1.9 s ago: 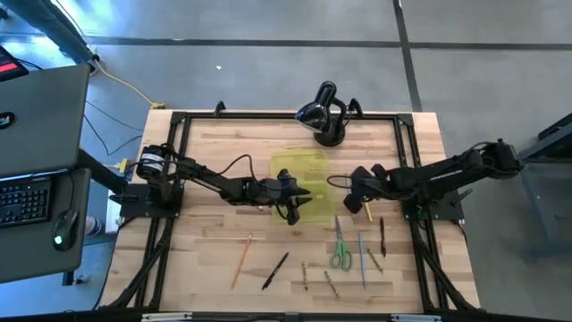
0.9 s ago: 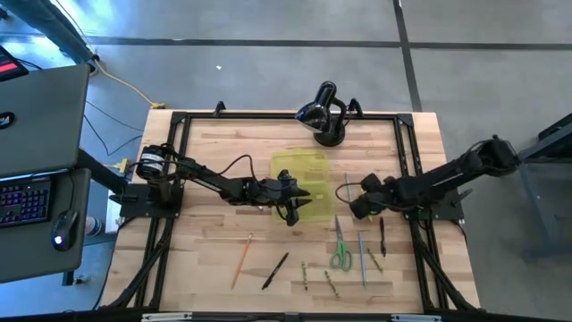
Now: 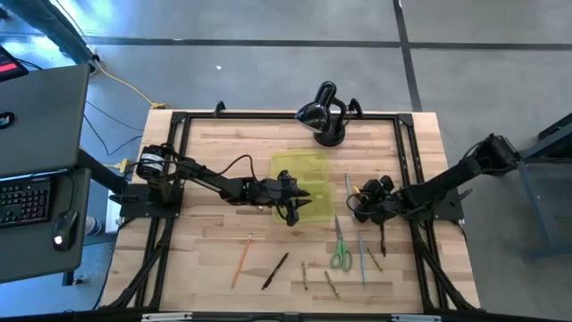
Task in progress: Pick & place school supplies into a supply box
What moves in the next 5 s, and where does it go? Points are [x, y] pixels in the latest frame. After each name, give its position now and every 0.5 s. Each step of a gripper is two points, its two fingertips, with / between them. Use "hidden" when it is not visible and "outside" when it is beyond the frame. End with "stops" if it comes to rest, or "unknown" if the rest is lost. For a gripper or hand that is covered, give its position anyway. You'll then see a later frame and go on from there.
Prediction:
yellow pencil: [363, 203] [365, 203] [365, 203] [363, 201] [353, 200] [330, 198] [312, 197] [304, 194] stops
robot's left gripper: [310, 194]/[312, 201] [310, 195]/[312, 201] [308, 196]/[310, 202] [307, 196]/[309, 203] [311, 194]/[311, 202] [306, 181]/[306, 190] [302, 185]/[303, 193] stops
robot's right gripper: [355, 196]/[358, 193] [355, 201]/[357, 197] [357, 199]/[360, 195] [355, 194]/[356, 193] [341, 188]/[342, 187] [312, 188]/[313, 186] [292, 200]/[292, 198] [291, 201]/[293, 195] [295, 199]/[298, 191] [339, 205]/[345, 199] [375, 224]/[382, 220]

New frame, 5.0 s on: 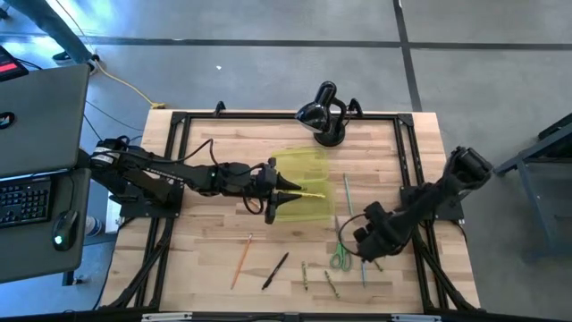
black pen: hidden hidden hidden hidden hidden hidden [383, 232] [382, 230] [370, 231] [336, 211] [323, 205]
robot's left gripper: [302, 188]/[302, 197] [301, 189]/[301, 198] [301, 189]/[301, 198] [300, 190]/[300, 199] [300, 189]/[301, 198] [300, 189]/[301, 197] [301, 189]/[301, 197] [300, 190]/[300, 198] [300, 186]/[301, 194] [299, 173]/[301, 182] [283, 159]/[286, 167]
robot's right gripper: [378, 224]/[385, 220] [383, 225]/[391, 221] [377, 227]/[384, 224] [368, 223]/[375, 218] [356, 215]/[359, 210] [369, 226]/[371, 220] [371, 227]/[371, 221] [369, 223]/[369, 221] [356, 227]/[356, 227] [317, 205]/[318, 204] [293, 196]/[293, 195]

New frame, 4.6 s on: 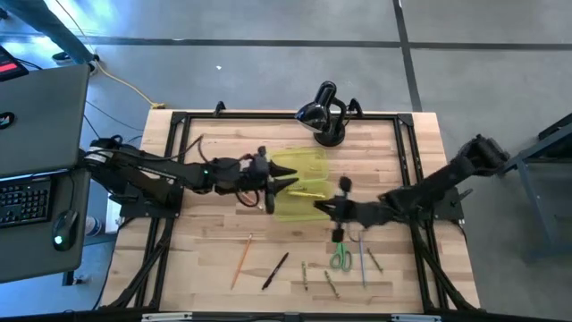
black pen: [331, 208] [322, 205] [314, 202] [308, 199] stops
robot's left gripper: [297, 170]/[299, 178] [283, 160]/[286, 168] [283, 161]/[286, 169] [282, 170]/[284, 178] [275, 174]/[278, 181] stops
robot's right gripper: [313, 205]/[313, 204] [292, 196]/[292, 195] [292, 201]/[293, 197] [289, 197]/[290, 190] [323, 200]/[325, 192] [341, 191]/[346, 187] [343, 182]/[349, 179] [344, 183]/[350, 180] [340, 183]/[346, 180] [344, 182]/[350, 179] [347, 184]/[352, 179]

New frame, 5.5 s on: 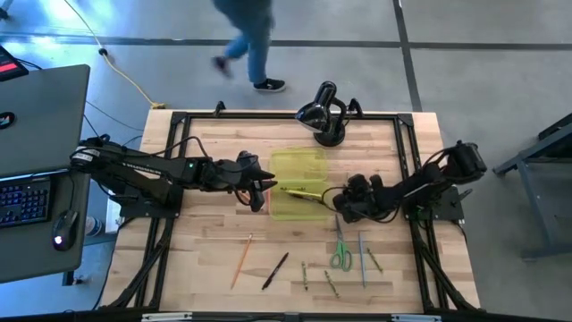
teal pencil: [346, 198] [346, 198] [346, 198] [346, 198] [346, 198] [346, 198] [344, 196] [328, 196] [308, 196] [298, 197] [296, 198]
robot's right gripper: [343, 188]/[349, 185] [343, 187]/[349, 184] [339, 185]/[344, 183] [340, 185]/[343, 184] [337, 187]/[343, 184] [338, 186]/[344, 183] [339, 184]/[339, 184] [333, 177]/[333, 177] [300, 191]/[300, 191] [278, 196]/[278, 196] [280, 198]/[282, 192]

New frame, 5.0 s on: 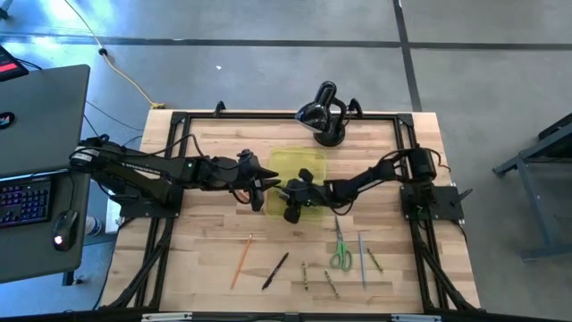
robot's left gripper: [279, 174]/[281, 181] [264, 193]/[266, 200] [261, 215]/[263, 222] [274, 234]/[274, 241] [283, 230]/[282, 238] [283, 231]/[282, 238] [283, 231]/[282, 238] [284, 227]/[284, 235] stops
robot's right gripper: [280, 198]/[282, 192] [286, 196]/[288, 188] [311, 220]/[313, 211] [329, 237]/[331, 229] [352, 251]/[356, 244] [367, 257]/[372, 251] [368, 259]/[373, 252] [367, 259]/[371, 253] [364, 261]/[367, 255] [362, 255]/[362, 255] [340, 208]/[340, 207]

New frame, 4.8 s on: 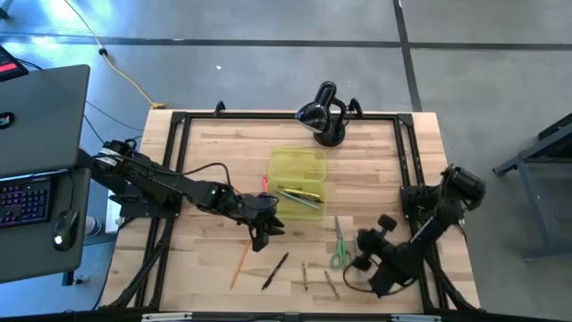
blue pencil: [358, 261] [358, 261] [358, 261] [358, 261] [358, 261] [358, 261] hidden hidden hidden [363, 242] [362, 238]
robot's right gripper: [359, 228]/[359, 228] [310, 194]/[310, 194] [293, 199]/[294, 198] [291, 202]/[292, 197] [316, 222]/[316, 218] [345, 236]/[346, 233] [355, 244]/[357, 241] [354, 240]/[357, 238] [354, 230]/[354, 230] [348, 220]/[349, 218] [345, 217]/[347, 215]

